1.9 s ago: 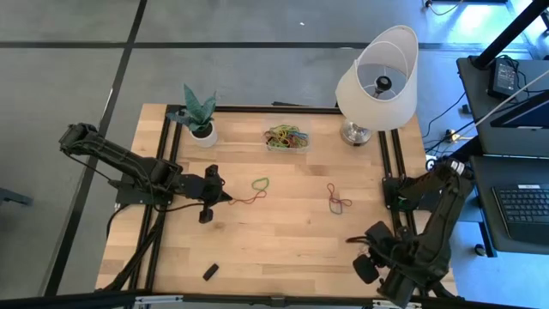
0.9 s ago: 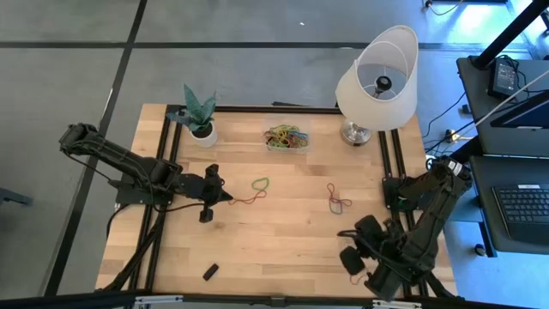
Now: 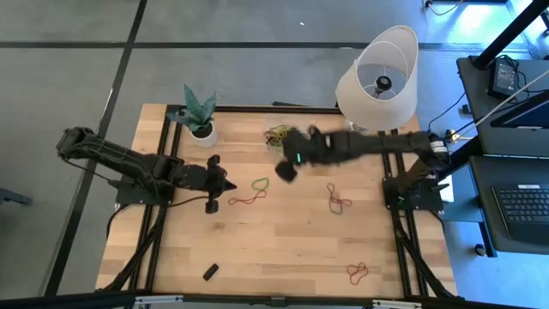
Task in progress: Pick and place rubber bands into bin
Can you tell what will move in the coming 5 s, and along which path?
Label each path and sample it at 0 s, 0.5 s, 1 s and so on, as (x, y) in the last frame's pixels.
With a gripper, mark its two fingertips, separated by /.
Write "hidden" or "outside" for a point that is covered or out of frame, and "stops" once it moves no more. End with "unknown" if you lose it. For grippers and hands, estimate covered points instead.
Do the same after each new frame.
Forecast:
robot's left gripper: (237, 188)/(237, 188) (238, 167)/(238, 167) (237, 161)/(237, 162) (237, 163)/(237, 163) (238, 173)/(238, 173) (237, 174)/(237, 174) (237, 177)/(237, 177) (244, 197)/(244, 197) (231, 223)/(231, 224) (215, 252)/(217, 253) (209, 262)/(216, 268)
robot's right gripper: (286, 154)/(286, 154) (285, 120)/(285, 120) (286, 136)/(286, 135) (282, 131)/(285, 128) (282, 131)/(288, 126) (284, 129)/(288, 126) (277, 140)/(277, 140) (295, 174)/(295, 174) (325, 200)/(325, 200) stops

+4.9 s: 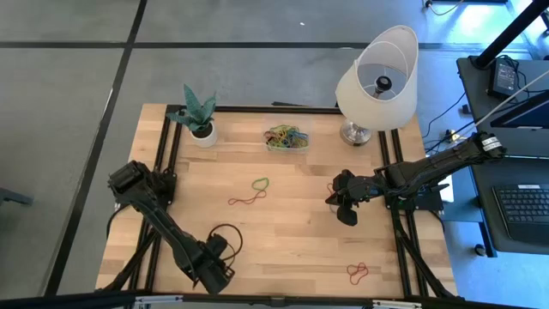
robot's left gripper: (211, 261)/(218, 266) (207, 269)/(213, 275) (227, 270)/(227, 270) (261, 210)/(262, 211) (282, 131)/(282, 131) (278, 133)/(278, 133) (274, 130)/(274, 136) (273, 131)/(276, 137) (281, 156)/(281, 156) (269, 189)/(269, 189) (248, 196)/(248, 196)
robot's right gripper: (326, 203)/(326, 203) (326, 203)/(326, 203) (326, 203)/(326, 203) (325, 200)/(325, 200) (323, 187)/(323, 187) (322, 177)/(323, 176) (322, 175)/(323, 175) (322, 175)/(322, 175) (322, 175)/(322, 175) (323, 176)/(323, 176) (330, 192)/(330, 192)

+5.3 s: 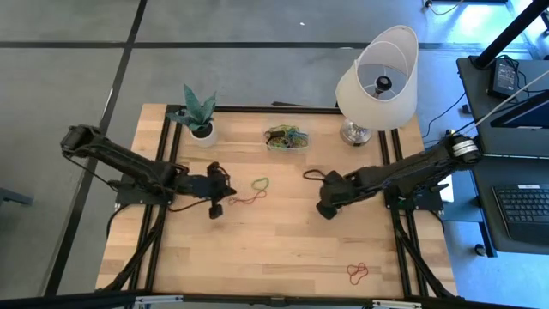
robot's left gripper: (238, 193)/(238, 193) (225, 188)/(225, 188) (222, 187)/(222, 187) (223, 185)/(223, 185) (224, 182)/(224, 182) (223, 168)/(223, 168) (223, 166)/(223, 167) (224, 172)/(224, 172) (224, 176)/(224, 176) (226, 186)/(226, 186) (242, 196)/(242, 199)
robot's right gripper: (332, 200)/(332, 200) (330, 209)/(333, 207) (329, 211)/(331, 210) (318, 202)/(318, 202) (293, 156)/(293, 156) (288, 132)/(288, 132) (292, 142)/(293, 141) (294, 143)/(298, 138) (286, 154)/(289, 152) (315, 184)/(315, 183) (332, 188)/(332, 188)

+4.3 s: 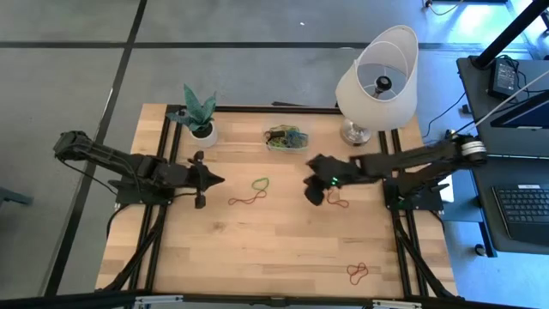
twisted red rubber band: (247, 198) (247, 198) (247, 198) (248, 197) (250, 197) hidden (286, 138) stops
robot's left gripper: (225, 180)/(225, 180) (238, 194)/(238, 195) (239, 196)/(240, 203) (236, 205)/(237, 205) (256, 195)/(256, 195) (274, 148)/(274, 148) (286, 133)/(286, 134) (284, 132)/(284, 133) (290, 127)/(290, 132) (286, 172)/(286, 172) (267, 203)/(267, 203)
robot's right gripper: (302, 180)/(303, 180) (327, 186)/(327, 185) (336, 188)/(336, 187) (336, 190)/(337, 189) (336, 190)/(337, 189) (336, 190)/(337, 189) (336, 188)/(336, 187) (336, 180)/(337, 179) (336, 180)/(337, 179) (335, 179)/(336, 179) (332, 187)/(332, 187)

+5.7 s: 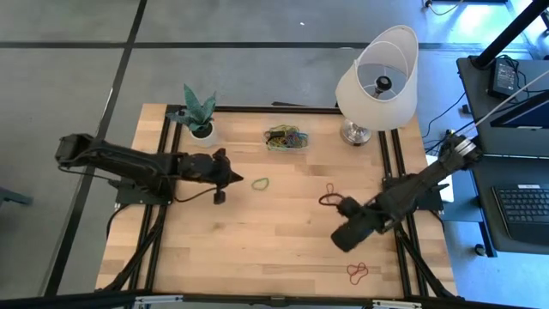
looped red rubber band: (357, 273) (357, 273) hidden hidden (317, 226) hidden (276, 130) (281, 136) stops
robot's left gripper: (244, 180)/(244, 180) (233, 185)/(233, 185) (233, 186)/(233, 186) (233, 186)/(233, 186) (233, 186)/(233, 186) (236, 180)/(236, 180) (236, 173)/(236, 173) (236, 171)/(236, 171) (236, 171)/(236, 171) (236, 175)/(236, 175) (234, 181)/(234, 182)
robot's right gripper: (348, 233)/(349, 232) (361, 260)/(369, 258) (356, 271)/(371, 267) (351, 274)/(357, 273) (331, 254)/(331, 254) (301, 194)/(301, 194) (278, 131)/(278, 131) (271, 125)/(271, 125) (273, 128)/(274, 126) (275, 127)/(279, 123) (268, 166)/(269, 164)

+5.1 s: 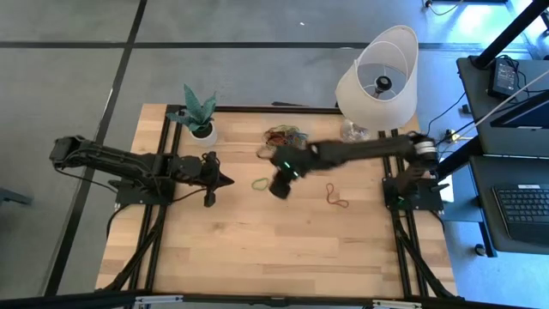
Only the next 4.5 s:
green rubber band: (260, 184) (260, 184) hidden hidden hidden hidden (285, 135) (292, 132) stops
robot's left gripper: (234, 182)/(234, 182) (239, 172)/(239, 172) (262, 174)/(263, 175) (260, 176)/(263, 181) (259, 184)/(259, 184) (267, 173)/(267, 173) (286, 123)/(286, 123) (292, 125)/(292, 126) (290, 123)/(293, 128) (291, 161)/(291, 161)
robot's right gripper: (272, 176)/(273, 174) (316, 208)/(317, 207) (339, 208)/(339, 207) (344, 206)/(344, 205) (344, 206)/(344, 205) (343, 205)/(343, 204) (341, 196)/(341, 196) (340, 189)/(340, 189) stops

